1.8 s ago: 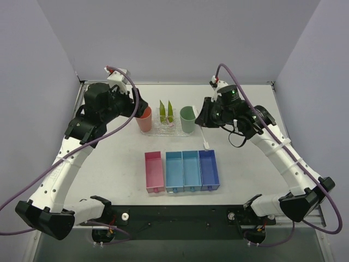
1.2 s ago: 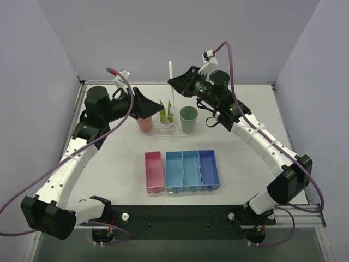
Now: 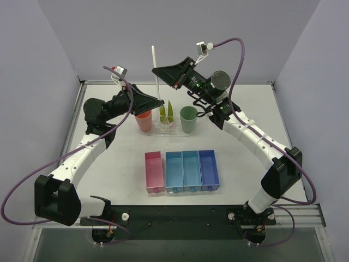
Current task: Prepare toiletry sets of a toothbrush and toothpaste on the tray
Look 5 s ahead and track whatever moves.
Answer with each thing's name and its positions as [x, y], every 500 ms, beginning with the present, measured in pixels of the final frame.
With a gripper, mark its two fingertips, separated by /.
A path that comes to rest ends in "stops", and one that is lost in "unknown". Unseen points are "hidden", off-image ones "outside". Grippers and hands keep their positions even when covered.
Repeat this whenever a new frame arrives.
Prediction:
white toothbrush: [156, 75] [161, 94] [165, 113] [170, 128] [167, 133] [166, 135] [166, 132] [168, 124] [161, 106] [159, 97] [158, 97]
small clear toothbrush cap: [159, 100] hidden hidden hidden hidden hidden hidden [155, 134] [145, 114] hidden hidden
robot's left gripper: [163, 101]/[162, 101] [160, 103]/[160, 102] [155, 127]/[158, 128] [155, 147]/[157, 150] [153, 147]/[156, 150] [153, 147]/[156, 150] [152, 146]/[154, 149] [142, 123]/[154, 128] [139, 105]/[146, 101] [142, 104]/[145, 99] [144, 103]/[144, 99]
robot's right gripper: [153, 69]/[153, 69] [156, 75]/[158, 75] [183, 88]/[189, 89] [181, 111]/[187, 112] [179, 118]/[184, 118] [175, 122]/[179, 122] [173, 119]/[173, 119] [181, 110]/[181, 110] [177, 93]/[177, 93] [177, 87]/[177, 87] [175, 87]/[176, 87]

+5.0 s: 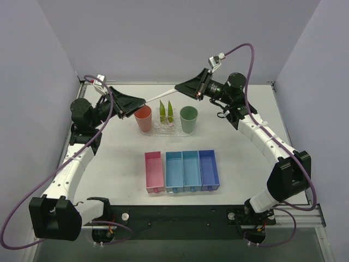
white toothbrush: [158, 97] [158, 97] [150, 98] [143, 106] [147, 112] [152, 118] [154, 119] [156, 120] [158, 120] [160, 120] [161, 121]
robot's left gripper: [144, 103]/[144, 99] [145, 103]/[145, 100] [138, 101]/[139, 99] [127, 111]/[130, 108] [133, 115]/[136, 112] [138, 118]/[142, 116] [139, 119]/[143, 118] [140, 118]/[145, 118] [142, 118]/[147, 118] stops
robot's right gripper: [175, 87]/[176, 87] [176, 87]/[176, 88] [177, 91]/[179, 94] [189, 93]/[194, 96] [191, 96]/[197, 98] [192, 96]/[198, 98] [192, 97]/[198, 99] [192, 96]/[198, 99] [192, 94]/[198, 97] [191, 93]/[197, 95] [189, 94]/[196, 96]

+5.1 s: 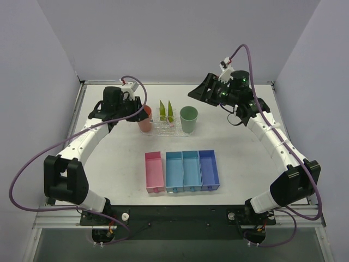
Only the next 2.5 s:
small clear toothbrush cap: hidden [143, 157] [115, 192] stops
robot's left gripper: [144, 115]/[148, 116] [129, 102]/[139, 102] [110, 109]/[123, 106] [98, 132]/[111, 126] [94, 125]/[108, 120] [86, 116]/[101, 109]
robot's right gripper: [190, 94]/[196, 97] [199, 99]/[207, 101] [211, 105]/[220, 106] [211, 107]/[220, 109] [217, 107]/[227, 108] [223, 106]/[233, 108]

